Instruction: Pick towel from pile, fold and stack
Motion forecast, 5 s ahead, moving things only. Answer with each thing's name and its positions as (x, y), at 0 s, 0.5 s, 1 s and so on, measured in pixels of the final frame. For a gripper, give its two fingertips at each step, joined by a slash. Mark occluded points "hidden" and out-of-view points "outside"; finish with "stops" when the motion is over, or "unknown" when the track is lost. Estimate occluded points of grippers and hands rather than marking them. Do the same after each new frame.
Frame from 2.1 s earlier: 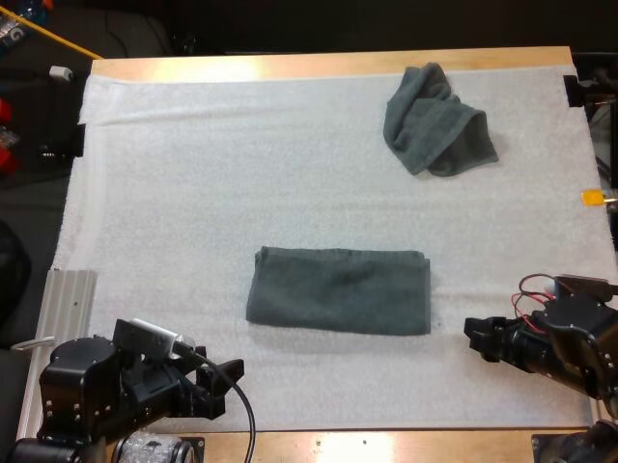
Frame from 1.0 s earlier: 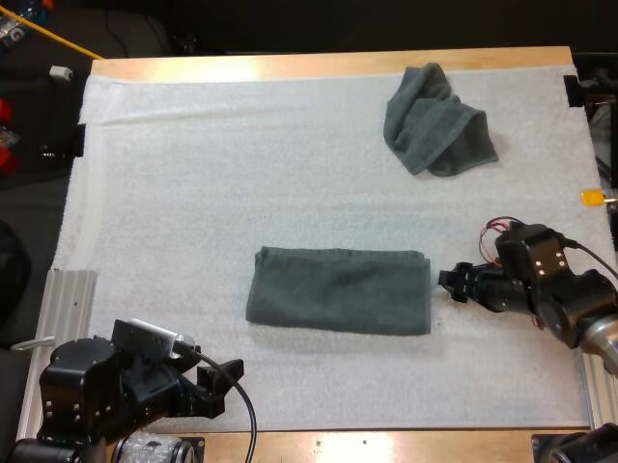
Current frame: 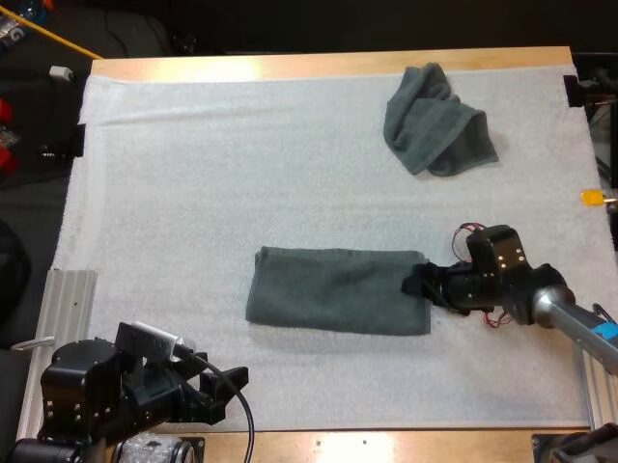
folded dark grey towel: (340, 290) (340, 292) (355, 291) (399, 291) (424, 292) (407, 293) (390, 293) (386, 293) (381, 293) stops
robot's right gripper: (406, 290)/(434, 292) (396, 298)/(415, 299) (423, 292)/(424, 292) (484, 285)/(485, 285) (488, 288)/(488, 288) (420, 284)/(421, 284) (385, 287)/(385, 287) (353, 293)/(373, 293) (334, 300)/(365, 296) (318, 316)/(350, 308) (359, 303)/(394, 287)

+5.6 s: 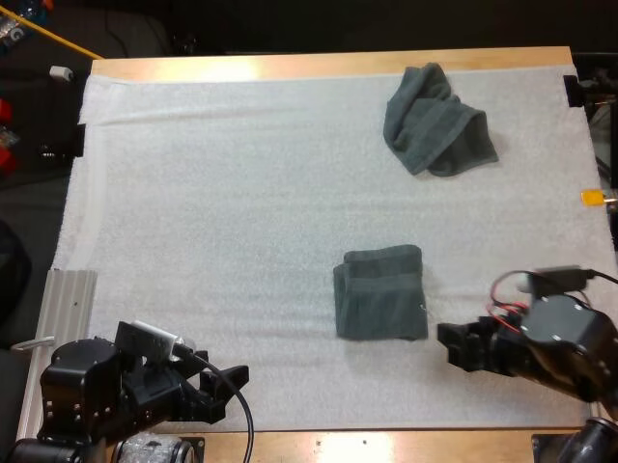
folded dark grey towel: (380, 293) (380, 293) (380, 293) (380, 293) (380, 293) (380, 293) (387, 294) (363, 300) (253, 281) (187, 266) (169, 261)
robot's left gripper: (208, 363)/(243, 369) (213, 345)/(247, 351) (234, 314)/(264, 312) (294, 301)/(325, 297) (322, 294)/(354, 286) (335, 299)/(366, 288) (375, 310)/(408, 303) (365, 316)/(367, 316) (237, 284)/(239, 284) (167, 268)/(169, 268) (151, 264)/(157, 263)
robot's right gripper: (441, 333)/(480, 313) (463, 330)/(504, 312) (463, 330)/(504, 312) (463, 330)/(504, 312) (466, 334)/(508, 317) (473, 343)/(516, 327) (465, 332)/(507, 316) (462, 328)/(504, 313) (447, 316)/(487, 299) (443, 321)/(481, 304) (443, 322)/(481, 304)

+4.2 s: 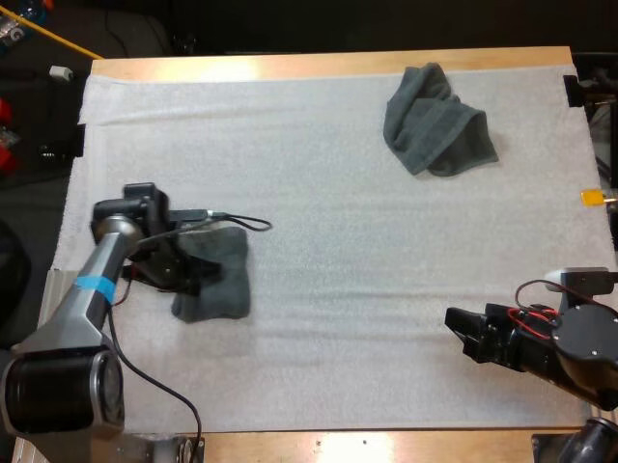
folded dark grey towel: (210, 274) (171, 260) stops
robot's left gripper: (195, 280)/(197, 280) (156, 264)/(158, 264) (135, 265)/(168, 261) (134, 247)/(175, 238) (149, 268)/(189, 260) (163, 288)/(201, 280) (157, 232)/(195, 223) (164, 235)/(200, 225) (163, 207)/(199, 196) (135, 195)/(177, 183) (123, 217)/(169, 206)
robot's right gripper: (445, 318)/(484, 301) (443, 321)/(481, 304) (441, 324)/(479, 306) (441, 325)/(478, 307) (441, 324)/(478, 307) (439, 327)/(476, 310) (439, 327)/(476, 310) (439, 326)/(476, 310) (439, 326)/(476, 310) (444, 314)/(483, 295) (457, 282)/(500, 266)

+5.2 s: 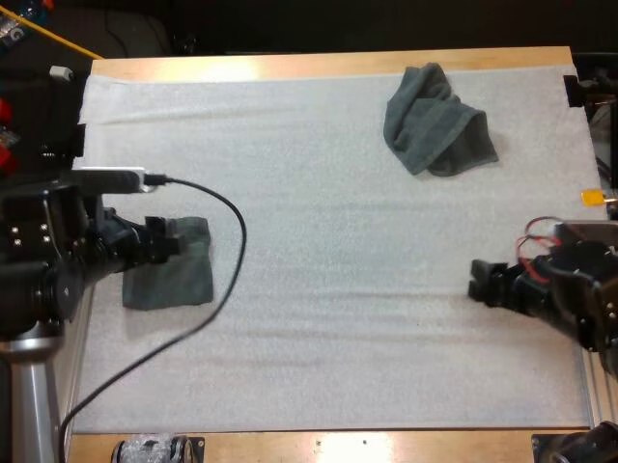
robot's left gripper: (127, 223)/(174, 215) (141, 238)/(189, 237) (143, 272)/(191, 271) (147, 344)/(194, 347) (139, 397)/(188, 404) (140, 401)/(189, 408) (138, 395)/(188, 403) (119, 348)/(174, 359) (135, 328)/(186, 337) (145, 327)/(193, 336) (151, 327)/(199, 338)
robot's right gripper: (478, 268)/(522, 254) (533, 267)/(580, 259) (556, 279)/(607, 272) (571, 302)/outside (591, 332)/outside (606, 361)/outside (601, 355)/outside (595, 324)/outside (578, 320)/outside (565, 330)/outside (565, 330)/outside

